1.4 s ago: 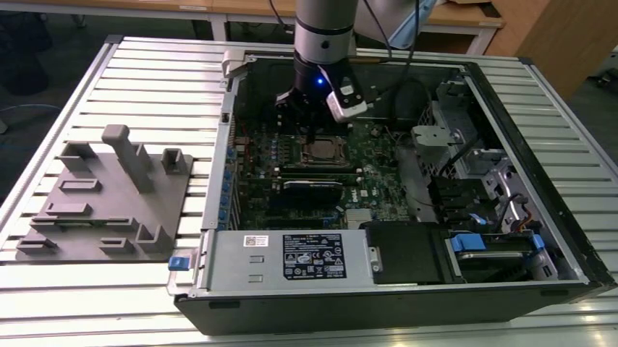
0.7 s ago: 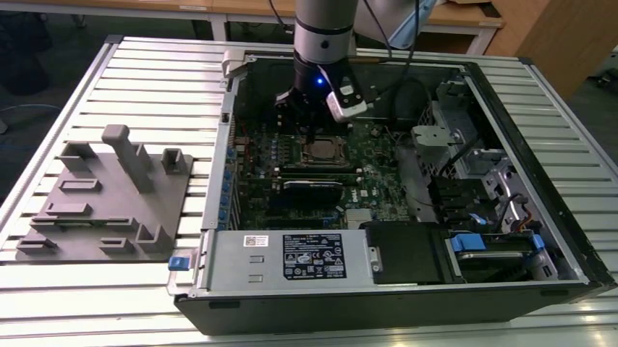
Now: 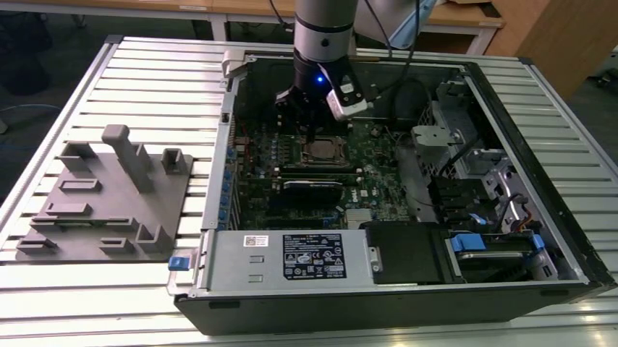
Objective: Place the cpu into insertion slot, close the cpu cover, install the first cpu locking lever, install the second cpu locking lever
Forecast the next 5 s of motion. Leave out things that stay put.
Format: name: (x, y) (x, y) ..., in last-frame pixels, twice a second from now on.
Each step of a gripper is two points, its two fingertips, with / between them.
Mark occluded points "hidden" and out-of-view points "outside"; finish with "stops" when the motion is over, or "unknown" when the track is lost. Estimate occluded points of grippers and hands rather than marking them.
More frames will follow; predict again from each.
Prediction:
gripper: (310, 141)/(310, 141) (310, 141)/(310, 141) (309, 141)/(308, 141) (303, 141)/(303, 141) (297, 141)/(297, 141) (296, 141)/(296, 141) (296, 139)/(296, 139) (296, 138)/(296, 138) (296, 137)/(295, 137) (293, 137)/(293, 137) (291, 137)/(290, 137)

